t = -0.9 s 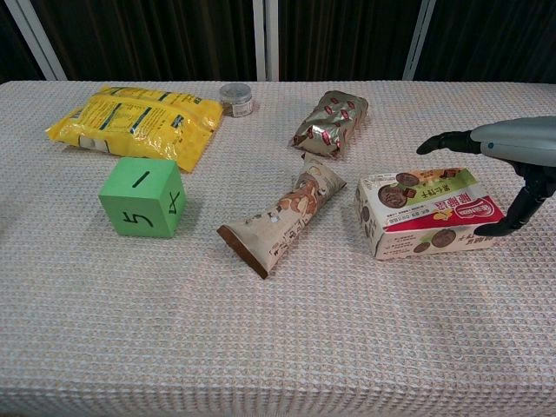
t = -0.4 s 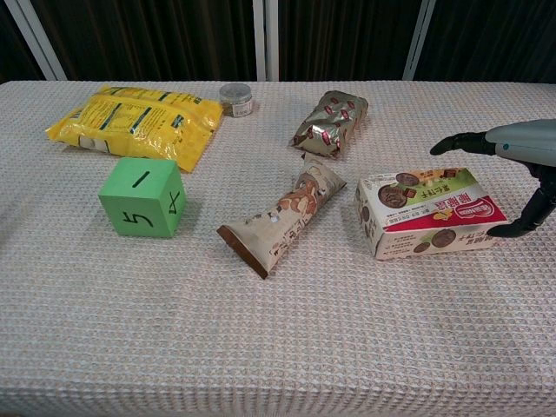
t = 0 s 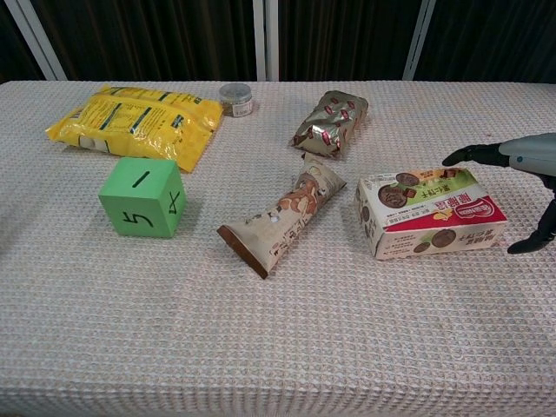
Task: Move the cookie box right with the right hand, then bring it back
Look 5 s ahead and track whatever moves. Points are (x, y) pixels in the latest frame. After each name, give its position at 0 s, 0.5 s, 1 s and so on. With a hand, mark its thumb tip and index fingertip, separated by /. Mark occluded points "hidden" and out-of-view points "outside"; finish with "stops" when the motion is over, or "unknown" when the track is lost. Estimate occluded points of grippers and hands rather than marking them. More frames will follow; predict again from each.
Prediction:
white, red and green cookie box: (429, 213) (429, 213) (435, 194) (499, 142) (549, 123) (532, 139) (534, 150) (528, 147) stops
right robot hand: (508, 251)/(443, 163) (488, 241)/(434, 155) (486, 223)/(438, 129) (554, 162)/(500, 63) (554, 113)/(540, 36) (554, 132)/(484, 82) (554, 147)/(488, 96) (554, 142)/(484, 96) (554, 122)/(472, 71) outside outside

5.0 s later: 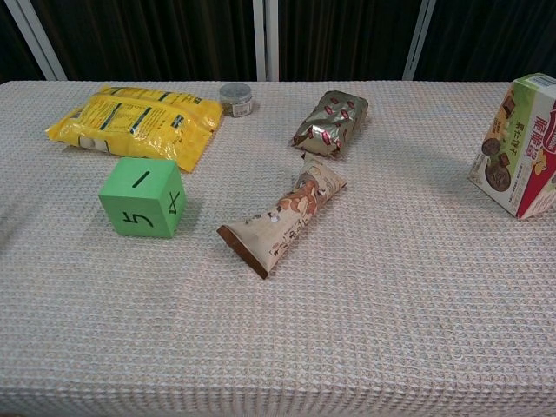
white, red and green cookie box: (526, 146) (526, 146) (526, 146) (524, 146) (516, 143) (506, 136) (494, 123) (495, 133) (488, 160) (466, 173) (457, 174)
right robot hand: outside outside outside outside (546, 155)/(532, 76) (534, 150)/(511, 68) (522, 145)/(478, 52) (519, 154)/(454, 70) (503, 177)/(434, 107) (495, 184)/(429, 110) outside

